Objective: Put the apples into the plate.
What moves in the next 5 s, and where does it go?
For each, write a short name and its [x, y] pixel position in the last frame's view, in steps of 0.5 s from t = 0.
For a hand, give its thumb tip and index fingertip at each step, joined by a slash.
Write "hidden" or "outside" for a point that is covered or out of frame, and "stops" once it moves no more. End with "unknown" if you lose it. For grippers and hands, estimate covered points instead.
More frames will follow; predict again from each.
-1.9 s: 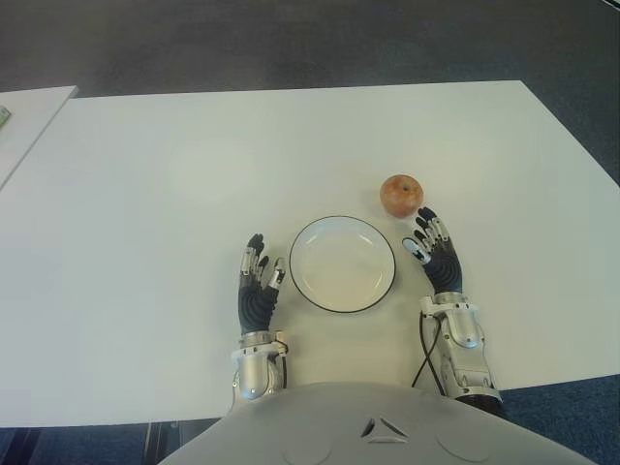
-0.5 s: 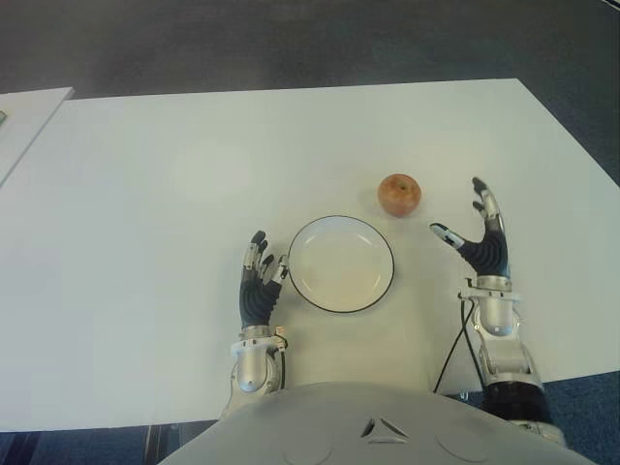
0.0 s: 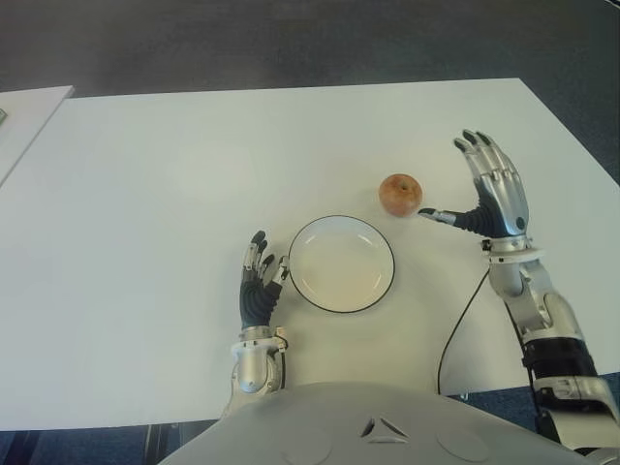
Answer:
hand on the right: [419, 212]/[455, 140] [386, 210]/[397, 144] [375, 201]/[385, 144] [367, 199]/[377, 149] [369, 200]/[380, 154] [370, 200]/[383, 156] [371, 200]/[386, 157] [371, 204]/[385, 160] stops

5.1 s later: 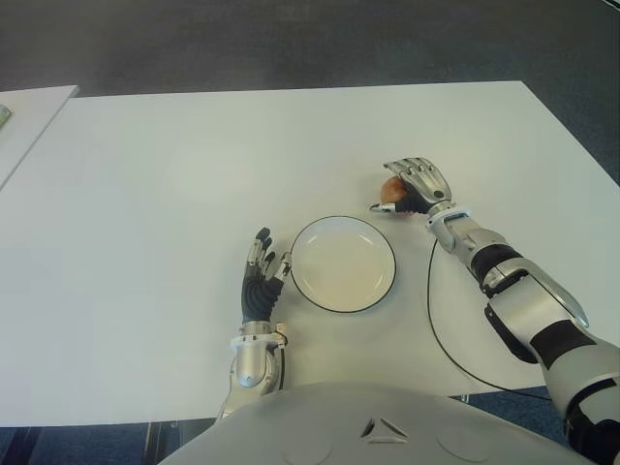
red-orange apple: [400, 196] [402, 197] [403, 195] [405, 194] [406, 190] [405, 180] [400, 166] [381, 180] [358, 214] [347, 247] [343, 261]
hand on the right: [371, 208]/[385, 166] [375, 212]/[391, 175] [375, 207]/[394, 173] [376, 205]/[397, 172] [377, 200]/[398, 168] [378, 191]/[397, 159] [375, 179]/[390, 143] [360, 201]/[367, 158] [342, 245]/[340, 195] [337, 283]/[326, 229] [336, 299]/[322, 243]

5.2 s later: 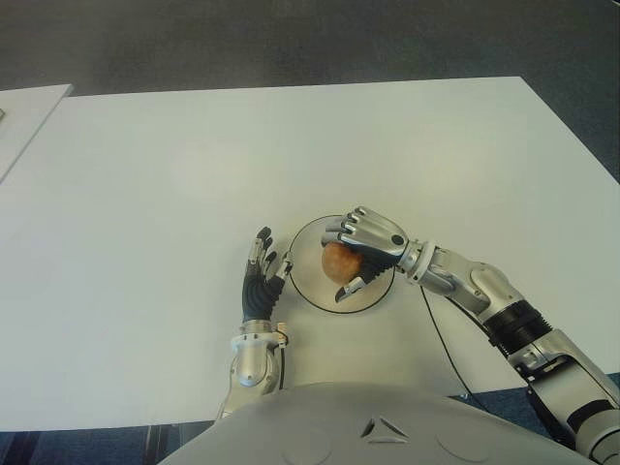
hand on the right: [336, 299]/[323, 243] [340, 297]/[315, 235] [343, 295]/[311, 230] stops

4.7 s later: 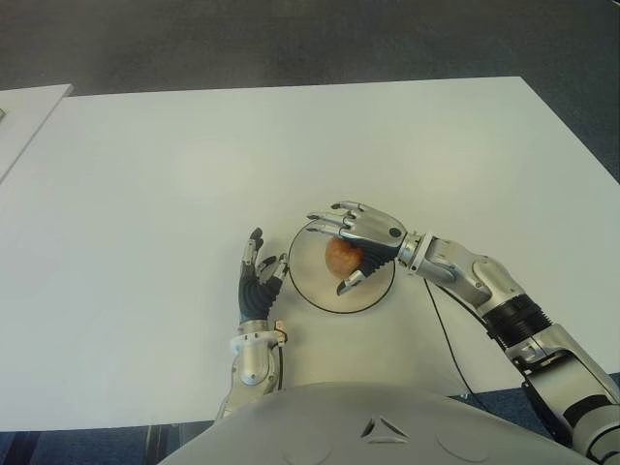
red-orange apple: [346, 258] [346, 258] [346, 258] [346, 258] [346, 258] [346, 258] [346, 253] [349, 231] [350, 242] stops
hand on the right: [338, 294]/[307, 229] [338, 294]/[307, 229] [338, 294]/[307, 230] [338, 294]/[307, 230] [338, 294]/[307, 231] [338, 294]/[307, 231] [338, 291]/[307, 225] [340, 271]/[306, 197] [342, 281]/[307, 210] stops

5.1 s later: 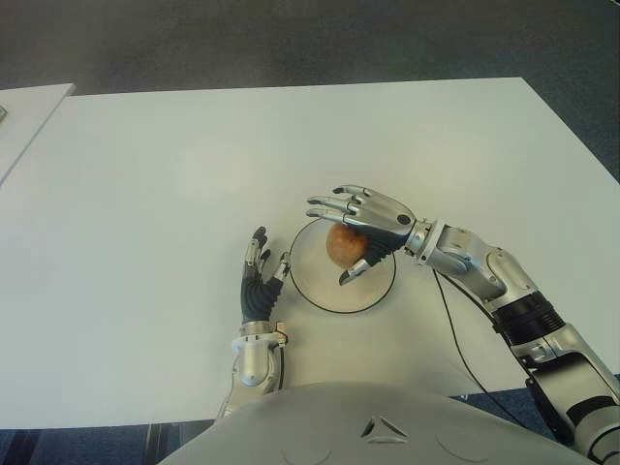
red-orange apple: [349, 245] [349, 245] [346, 243] [344, 242] [345, 241] [346, 238] [345, 236] [343, 235] [342, 233] [339, 233] [341, 222]
hand on the right: [340, 283]/[307, 213] [339, 282]/[306, 213] [337, 281]/[303, 210] [336, 280]/[302, 209] [336, 278]/[303, 208] [337, 275]/[304, 206] [337, 272]/[304, 204] [335, 271]/[301, 202] [333, 269]/[299, 200] [329, 260]/[299, 191] [341, 218]/[304, 183]

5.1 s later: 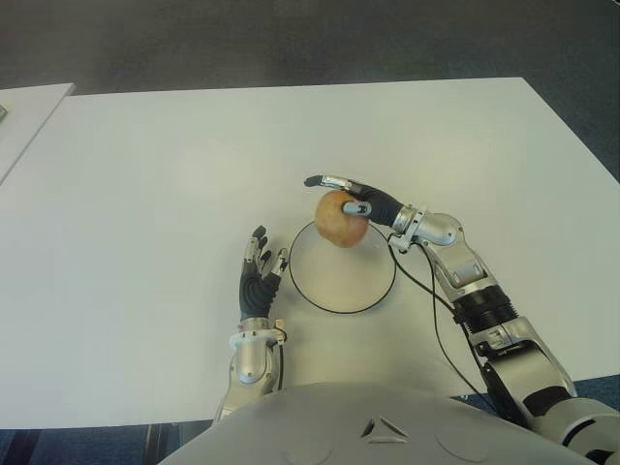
red-orange apple: [342, 219] [346, 212] [346, 214] [346, 215] [349, 217] [353, 222] [357, 234] [361, 232] stops
hand on the right: [344, 207]/[305, 182] [355, 182]/[310, 180] [355, 181]/[309, 183] [353, 183]/[308, 185] [347, 212]/[311, 180] [343, 247]/[314, 181] [355, 274]/[311, 213] [365, 272]/[313, 219] [367, 272]/[315, 221] [370, 272]/[316, 223] [372, 271]/[318, 225]

